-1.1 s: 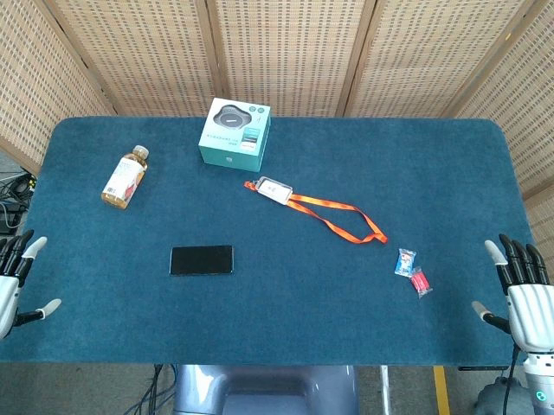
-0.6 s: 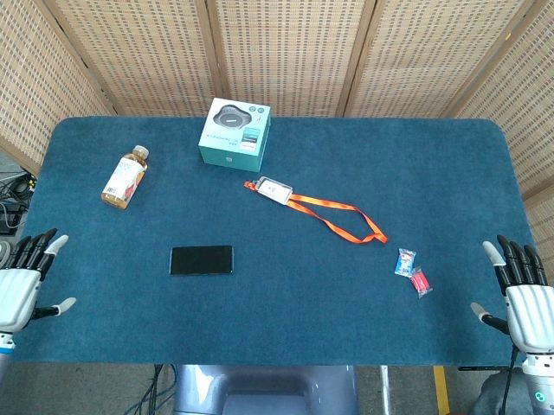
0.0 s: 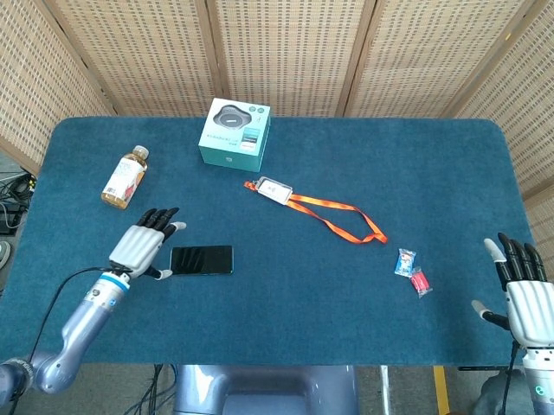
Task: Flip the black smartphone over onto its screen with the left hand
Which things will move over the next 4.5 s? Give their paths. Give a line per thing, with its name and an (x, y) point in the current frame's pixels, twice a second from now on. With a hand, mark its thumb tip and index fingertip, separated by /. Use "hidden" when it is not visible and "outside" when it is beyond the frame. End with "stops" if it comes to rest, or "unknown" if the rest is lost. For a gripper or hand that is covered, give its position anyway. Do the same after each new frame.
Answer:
black smartphone with turquoise back: (202, 260) (202, 260) (202, 260) (202, 260) (202, 260) (215, 255) (240, 251) (245, 258) (223, 264) (212, 265)
left robot hand: (171, 272)/(184, 226) (198, 274)/(210, 234) (213, 278)/(223, 241) (216, 277)/(224, 242) (216, 277)/(223, 244) (230, 272)/(236, 237) (247, 270)/(252, 232) (242, 274)/(246, 237) (211, 277)/(207, 228) (160, 276)/(153, 214)

